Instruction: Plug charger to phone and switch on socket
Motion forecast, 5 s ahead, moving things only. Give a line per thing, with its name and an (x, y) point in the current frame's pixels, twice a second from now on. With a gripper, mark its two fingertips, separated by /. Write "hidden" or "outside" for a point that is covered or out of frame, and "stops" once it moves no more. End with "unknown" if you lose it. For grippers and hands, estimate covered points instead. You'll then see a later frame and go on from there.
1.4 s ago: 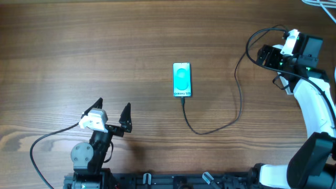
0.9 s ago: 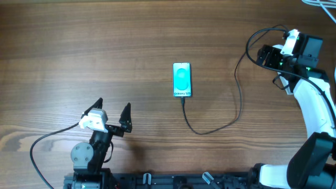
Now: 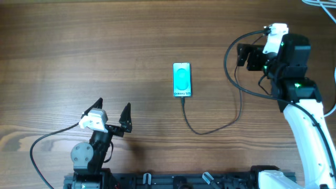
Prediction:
robot's right gripper: (238, 46)/(265, 47) (229, 59)/(254, 59) (219, 74)/(244, 71) (219, 86)/(245, 80) (216, 78)/(243, 67) (216, 102)/(240, 93) (216, 110)/(240, 102) (221, 108)/(246, 101) (226, 103)/(252, 95) (229, 102)/(256, 94) (229, 102)/(257, 94)

